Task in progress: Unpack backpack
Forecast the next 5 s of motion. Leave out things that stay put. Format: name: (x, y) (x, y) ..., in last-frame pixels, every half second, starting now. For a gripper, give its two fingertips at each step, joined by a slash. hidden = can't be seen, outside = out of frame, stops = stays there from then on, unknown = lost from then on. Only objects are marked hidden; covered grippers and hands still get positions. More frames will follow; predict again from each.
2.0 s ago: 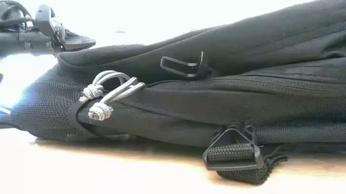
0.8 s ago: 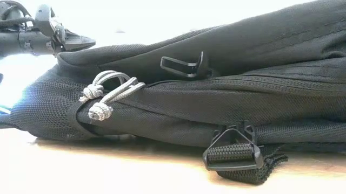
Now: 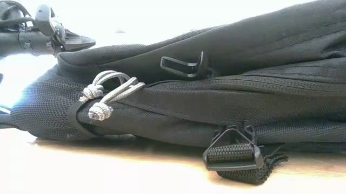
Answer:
left gripper: (96, 43)/(94, 41) (96, 43)/(94, 41) (96, 43)/(94, 41) (96, 43)/(94, 41) (94, 37)/(93, 36) (97, 42)/(96, 41) (108, 38)/(99, 49) (129, 38)/(116, 53) (143, 53)/(128, 60) (155, 61)/(141, 65) (172, 67)/(159, 70)
right gripper: outside outside outside outside outside outside outside (251, 46)/(268, 48) (222, 48)/(240, 52) (212, 58)/(229, 61) (211, 65)/(226, 68)

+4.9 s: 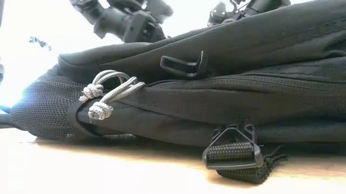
black backpack: (208, 86) (208, 86) (208, 86) (208, 86) (208, 86) (208, 86) (208, 86) (180, 93) (173, 96) stops
left gripper: (169, 66)/(155, 69) (188, 72)/(175, 75) (191, 76)/(181, 78) (191, 79)/(184, 81) (192, 80)/(187, 81) (194, 79)/(190, 80) (199, 74)/(197, 75) outside outside outside outside
right gripper: (211, 65)/(227, 67) (213, 68)/(223, 71) (214, 69)/(222, 71) (215, 70)/(220, 71) (215, 70)/(220, 71) (215, 70)/(220, 71) (216, 70)/(220, 71) outside outside outside outside

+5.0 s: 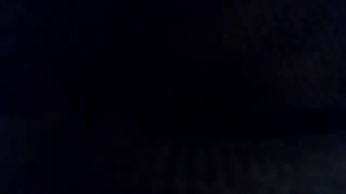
black backpack: (173, 97) (171, 96) (150, 79) (167, 94) (158, 95) (149, 96) (141, 97) (141, 97) (141, 97) (143, 96) (175, 79)
right gripper: outside outside outside outside outside outside (148, 33)/(164, 38) (146, 37)/(158, 41) (143, 41)/(152, 44) (141, 42)/(146, 44) outside

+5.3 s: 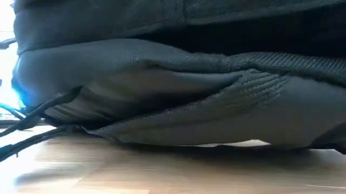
black backpack: (192, 70) (205, 71) (212, 70) (213, 68) (214, 70) (214, 71) (214, 75) (216, 76) (196, 80) (170, 86) (211, 84)
left gripper: outside outside (102, 6)/(97, 9) (106, 2)/(102, 4) (105, 3)/(101, 5) (103, 2)/(99, 4) (94, 14)/(90, 16) (94, 42)/(86, 46) (84, 58)/(75, 63) (69, 70)/(63, 75) (107, 65)/(103, 64)
right gripper: outside outside outside outside outside outside outside outside outside (167, 20)/(173, 22) (181, 22)/(195, 19)

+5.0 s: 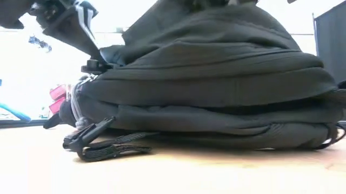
black backpack: (211, 84) (199, 93) (199, 93) (199, 93) (199, 93) (200, 91) (205, 89) (214, 92) (214, 94) stops
left gripper: (107, 65)/(103, 64) (90, 13)/(86, 18) (84, 50)/(79, 55) (78, 86)/(72, 91) (72, 123)/(65, 127) (79, 75)/(70, 82) (92, 41)/(80, 49) (95, 34)/(82, 32) (65, 87)/(58, 94) (84, 120)/(76, 129) (104, 138)/(96, 147)
right gripper: (181, 22)/(195, 19) (157, 46)/(196, 43) (156, 46)/(196, 43) (155, 46)/(196, 43) (154, 46)/(197, 43) (111, 32)/(165, 37) (110, 20)/(181, 28) (96, 40)/(200, 55) (106, 51)/(196, 66) (109, 53)/(196, 68) (109, 53)/(197, 68)

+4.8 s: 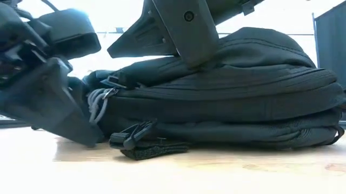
black backpack: (215, 94) (216, 94) (214, 90) (209, 78) (209, 79) (209, 80) (209, 80) (208, 77) (208, 78) (209, 82) (209, 84)
left gripper: (103, 137)/(93, 147) (104, 124)/(98, 131) (100, 49)/(93, 58) (96, 17)/(90, 23) (94, 19)/(88, 25) (90, 23)/(84, 27) (88, 23)/(81, 28) (92, 18)/(83, 25) (84, 16)/(69, 33) (74, 20)/(60, 39) (78, 19)/(70, 29)
right gripper: (109, 53)/(197, 68) (109, 53)/(199, 67) (103, 42)/(200, 55) (83, 9)/(189, 13) (74, 15)/(183, 11) (71, 23)/(177, 15) (74, 30)/(173, 21) (75, 31)/(170, 19) (78, 35)/(169, 21) (82, 40)/(171, 27) (83, 42)/(173, 29)

